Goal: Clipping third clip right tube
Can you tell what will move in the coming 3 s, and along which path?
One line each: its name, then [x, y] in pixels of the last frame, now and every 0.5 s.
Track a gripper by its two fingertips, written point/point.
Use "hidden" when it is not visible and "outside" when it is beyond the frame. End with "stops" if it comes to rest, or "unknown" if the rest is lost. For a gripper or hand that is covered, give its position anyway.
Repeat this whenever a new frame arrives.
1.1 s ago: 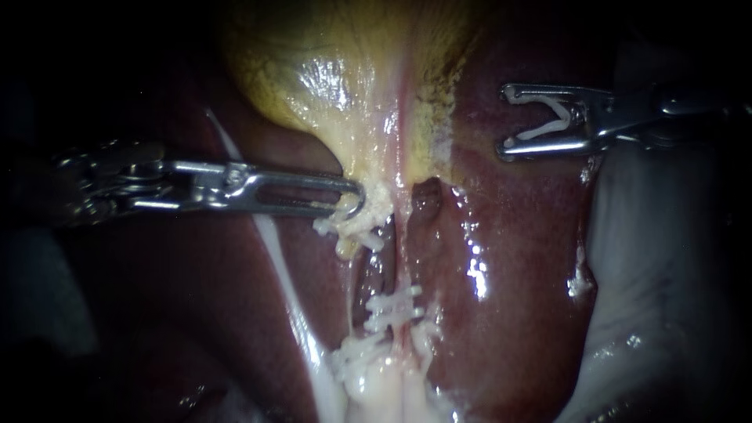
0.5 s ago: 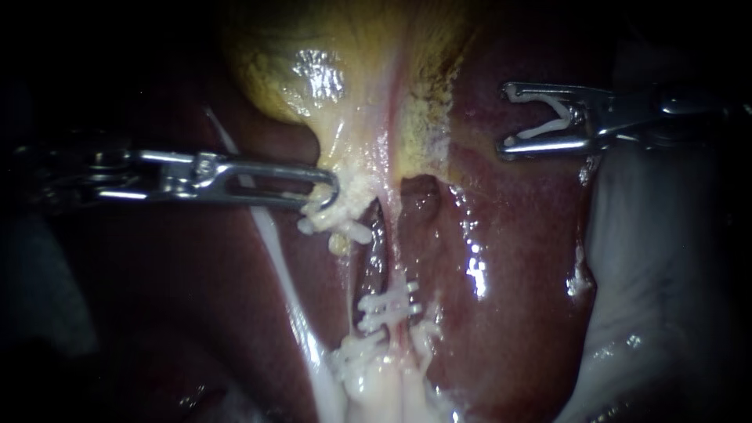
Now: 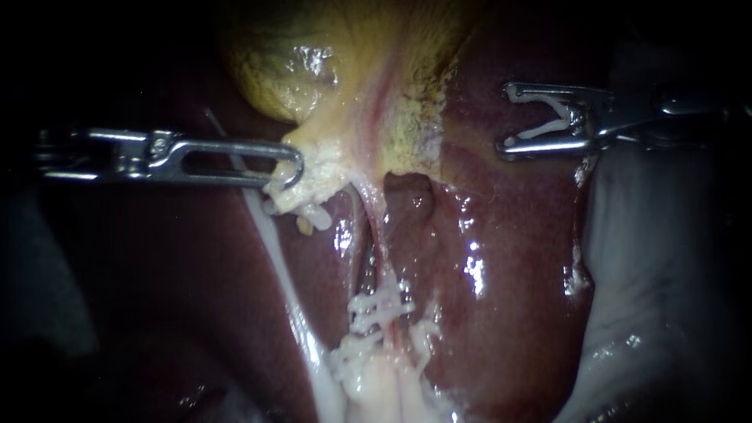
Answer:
white surgical clip: [542, 115] [526, 134] [475, 184] [436, 216] [398, 230] [374, 229] [356, 237]
thin pink tissue tube: [385, 261] [383, 261] [382, 261] [380, 261] [371, 261] [359, 262] [361, 262]
right gripper: [504, 89]/[499, 148] [486, 110]/[483, 168] [436, 162]/[431, 218] [398, 196]/[389, 248] [363, 214]/[349, 257] [342, 216]/[329, 252] [323, 226]/[315, 260]

